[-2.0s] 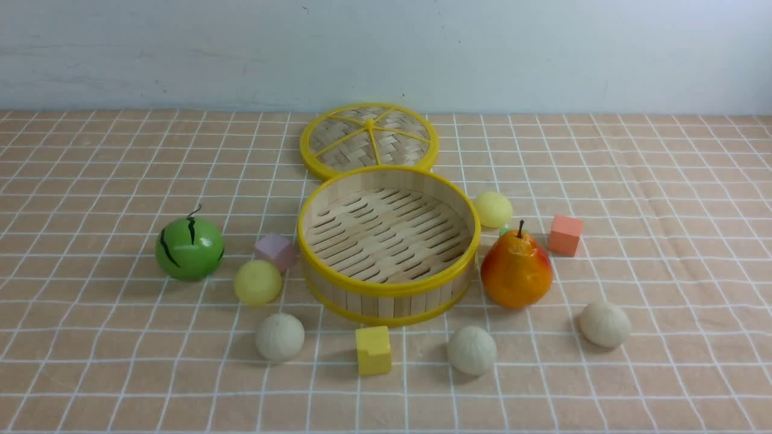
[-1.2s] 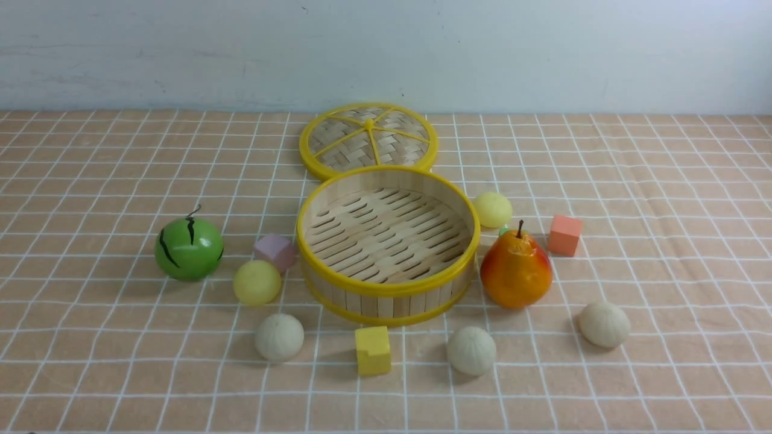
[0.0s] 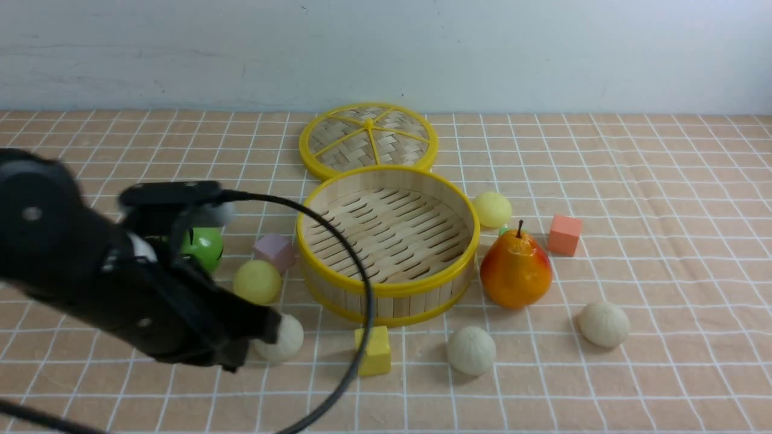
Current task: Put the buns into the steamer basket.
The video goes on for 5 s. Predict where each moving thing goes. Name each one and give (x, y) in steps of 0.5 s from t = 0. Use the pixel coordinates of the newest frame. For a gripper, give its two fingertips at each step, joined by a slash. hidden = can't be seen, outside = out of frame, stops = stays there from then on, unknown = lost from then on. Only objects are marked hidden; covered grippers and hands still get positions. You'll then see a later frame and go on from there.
white bun: (280, 338) (280, 338) (280, 338) (279, 339) (327, 245) (342, 234) (345, 249) stops
yellow bun: (257, 282) hidden hidden hidden (257, 282) (257, 282) (257, 282) (257, 283) (257, 286) (276, 251) (322, 206)
robot's left gripper: (231, 351)/(231, 351) (266, 303)/(289, 308) (267, 313)/(296, 318) (280, 328)/(291, 330) (322, 219)/(322, 219) (342, 238)/(363, 244) (262, 250)/(282, 253) (244, 268)/(270, 271) (248, 271)/(274, 275) (255, 267)/(255, 267) (331, 182)/(331, 182)

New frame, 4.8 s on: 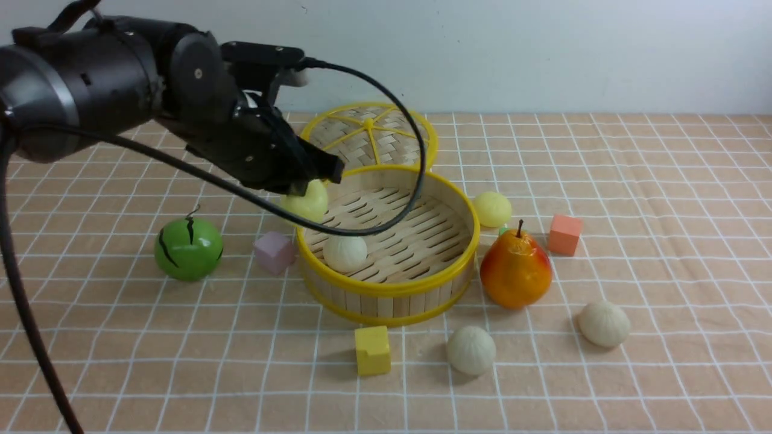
yellow bun: (305, 200) (347, 216) stops
white bun: (472, 351) (472, 351) (472, 351) (472, 351) (472, 351) (472, 351) (472, 351) (472, 351) (472, 351) (472, 351) (455, 294)
robot's left gripper: (301, 187)/(301, 187) (351, 204)/(355, 205) (314, 137)/(336, 140) (180, 222)/(180, 222) (59, 344)/(59, 344) outside outside stops
robot's right gripper: outside outside outside outside outside outside outside (703, 405)/(706, 405) (511, 344)/(516, 342) (446, 334)/(475, 322) (457, 312)/(460, 311)

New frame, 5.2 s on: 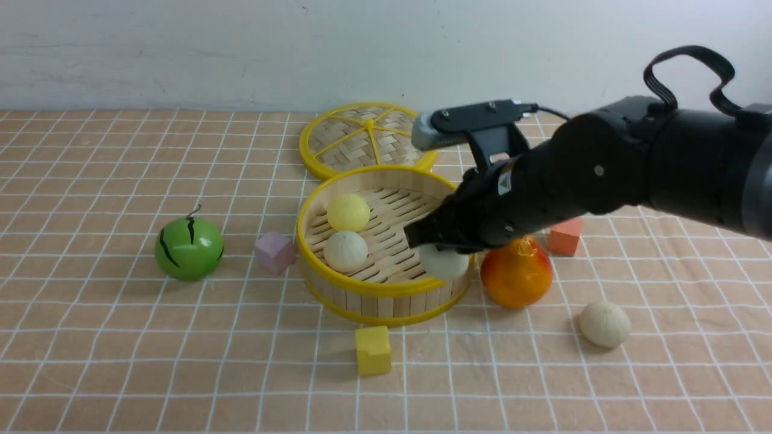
white bun: (444, 256) (404, 268) stops
white bun: (604, 324) (604, 324) (604, 324) (604, 324) (606, 319) (609, 285) (479, 181) (432, 230) (426, 227) stops
robot's right gripper: (438, 241)/(440, 240) (390, 260)/(415, 252) (549, 236)/(591, 225) (588, 295)/(622, 294) (582, 303)/(608, 303) (604, 269)/(605, 269) (477, 156)/(479, 156) (426, 212)/(436, 210) (481, 164)/(513, 158) (490, 188)/(515, 186) (492, 193)/(510, 192)

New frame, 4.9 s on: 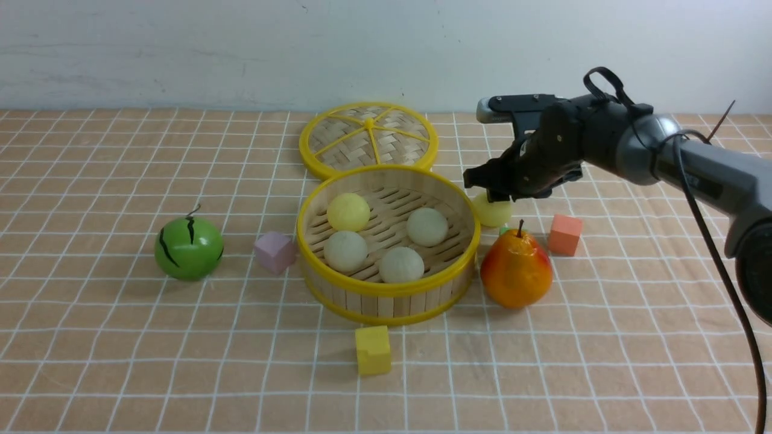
yellow bun: (491, 210) (491, 207) (450, 174) (416, 179) (393, 205) stops
robot's right gripper: (491, 194)/(513, 193) (500, 190)/(501, 190) (492, 140)/(493, 140) (395, 172)/(396, 172) (381, 184)/(409, 179) (508, 162)/(520, 160) (675, 214)/(675, 214) outside outside outside outside

